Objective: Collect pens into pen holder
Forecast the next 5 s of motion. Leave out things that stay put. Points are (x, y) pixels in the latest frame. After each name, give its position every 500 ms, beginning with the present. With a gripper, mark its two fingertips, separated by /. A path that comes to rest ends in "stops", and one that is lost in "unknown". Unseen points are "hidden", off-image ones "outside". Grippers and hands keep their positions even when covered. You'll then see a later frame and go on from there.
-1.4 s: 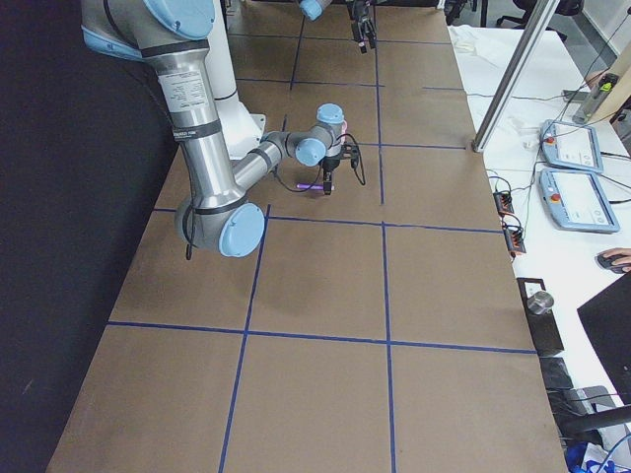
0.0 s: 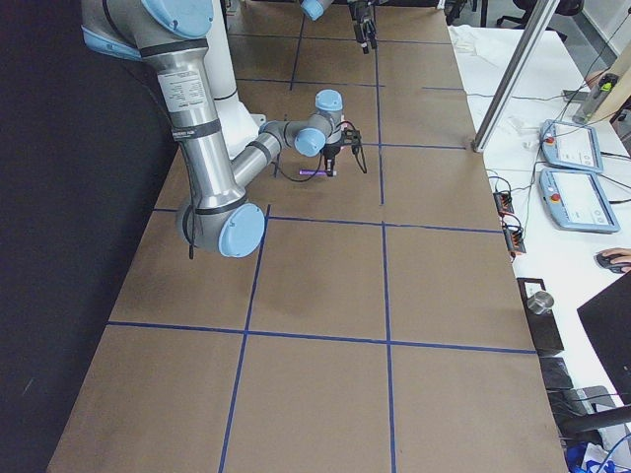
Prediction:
purple marker pen: (317, 172) (331, 148) (344, 123) (351, 107) (345, 111) (340, 116) (335, 122) (333, 132) hidden hidden hidden
robot's left gripper: (372, 52)/(365, 57) (377, 48)/(371, 54) (383, 40)/(375, 49) (383, 38)/(375, 47) (380, 38)/(372, 47) (380, 38)/(372, 48) (380, 39)/(372, 48) (380, 39)/(372, 49) (384, 32)/(376, 42) (387, 15)/(379, 24) (387, 1)/(384, 9)
robot's right gripper: (330, 171)/(330, 175) (351, 144)/(351, 148) (369, 113)/(370, 117) (364, 95)/(365, 99) (353, 102)/(354, 106) (348, 109)/(349, 112) (342, 110)/(343, 113) (338, 95)/(345, 111) (346, 90)/(354, 109) (366, 108)/(373, 128) (392, 164)/(397, 187)

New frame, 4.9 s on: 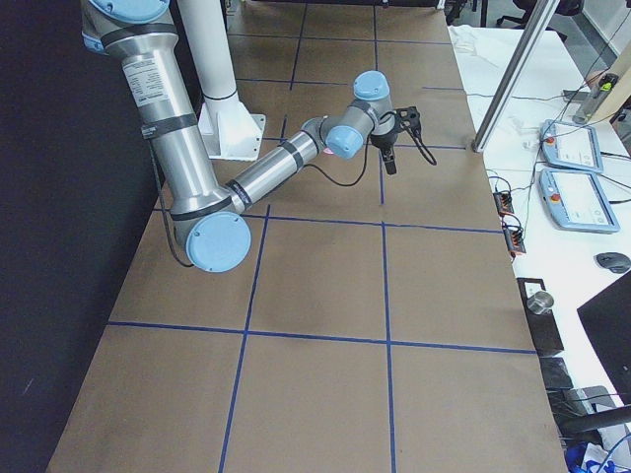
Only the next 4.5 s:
robot's left gripper: (387, 3)/(383, 12) outside outside outside outside outside outside outside stops
robot's right gripper: (388, 151)/(393, 174) (403, 232)/(411, 260) (402, 291)/(407, 325) (390, 314)/(390, 352) (369, 317)/(364, 355) (350, 310)/(342, 347) (343, 317)/(335, 354) stops

